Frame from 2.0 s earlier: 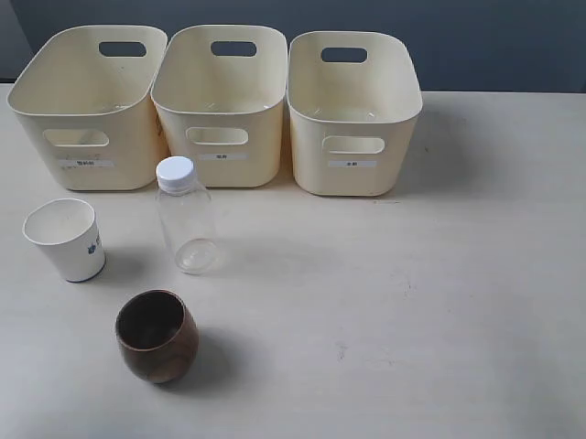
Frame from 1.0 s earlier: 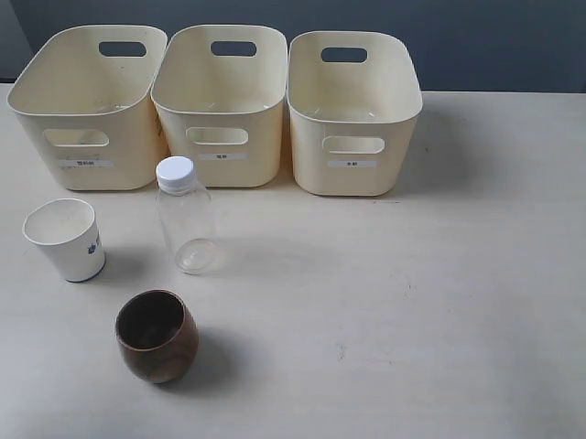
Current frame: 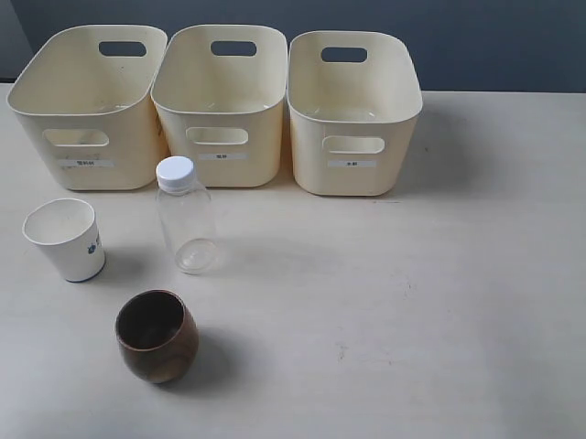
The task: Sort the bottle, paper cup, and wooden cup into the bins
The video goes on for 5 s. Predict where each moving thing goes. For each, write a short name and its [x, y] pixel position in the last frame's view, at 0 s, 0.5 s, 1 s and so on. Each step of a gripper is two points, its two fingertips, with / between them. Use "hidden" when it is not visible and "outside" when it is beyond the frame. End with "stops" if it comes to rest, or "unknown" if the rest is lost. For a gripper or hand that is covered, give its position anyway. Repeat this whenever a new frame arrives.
brown wooden cup: [157, 336] [157, 336] [157, 336] [157, 336] [157, 336] [159, 335] [168, 331] [165, 284] [221, 191] [336, 83] [378, 56]
robot's right gripper: outside outside [264, 137]/[264, 137] [164, 256]/[164, 252] [108, 394]/[116, 314] [126, 406]/[134, 334] [146, 402]/[156, 338] [144, 344]/[145, 334] [210, 154]/[214, 143] outside [349, 45]/[353, 43]

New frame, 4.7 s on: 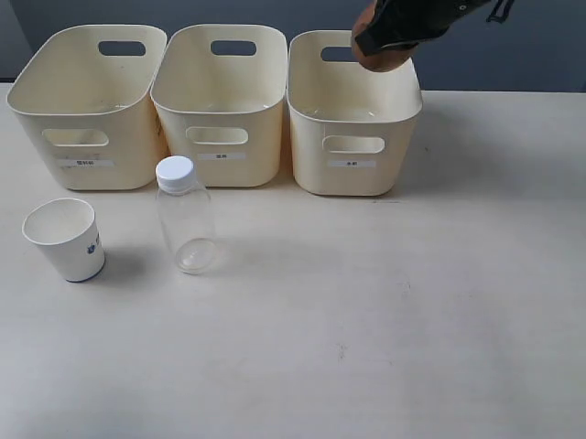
brown wooden cup: [382, 39] [375, 66] [369, 93] [360, 115] [348, 124] stops
robot's right gripper: [362, 45]/[366, 42] [355, 58]/[358, 55] [351, 97]/[354, 95] [345, 119]/[350, 115] [340, 116]/[355, 105] [303, 34]/[322, 20] [145, 107]/[173, 66] [148, 154]/[178, 118] [137, 147]/[179, 109] [155, 184]/[194, 143] [151, 189]/[189, 148]

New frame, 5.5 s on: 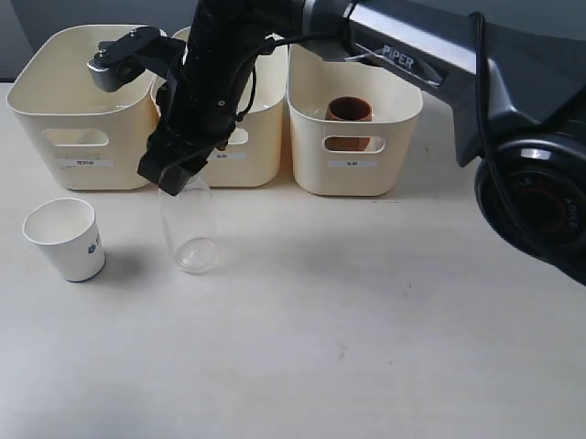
clear plastic bottle with white cap: [189, 217] [139, 105] [99, 18] [109, 39] [122, 72] [125, 85] stops
white paper cup: [66, 240] [66, 240] [66, 240] [66, 240] [66, 240] [66, 240] [66, 240] [66, 240] [68, 237] [73, 233] [77, 229]
robot's right gripper: [169, 191]/[191, 165] [120, 78]/[147, 49] outside [107, 20]/outside [113, 63]/[134, 35] [117, 75]/[137, 48] [116, 74]/[136, 46] [111, 69]/[134, 38] [71, 105]/[83, 66] [79, 230]/[77, 190] [87, 254]/[83, 227]

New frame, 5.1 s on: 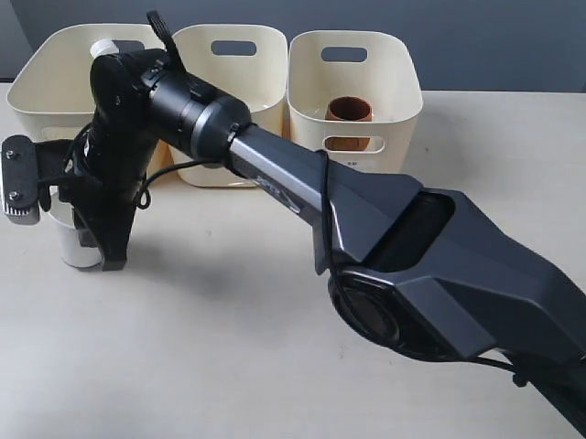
white paper cup: [78, 229] [142, 166] [206, 104] [206, 113] [211, 116] stops
robot's right gripper: [88, 244]/[87, 234] [95, 41]/[96, 39] [217, 73]/[218, 73] [219, 102]/[230, 82] [221, 70]/[225, 64] outside outside outside outside [413, 117]/[413, 117] [487, 72]/[487, 72]

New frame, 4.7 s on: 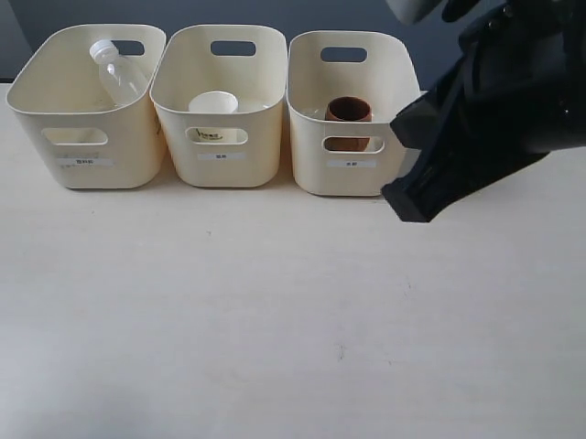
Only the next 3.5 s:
robot's right gripper: [405, 122]/[405, 122] [584, 127]/[584, 127] outside outside outside stops

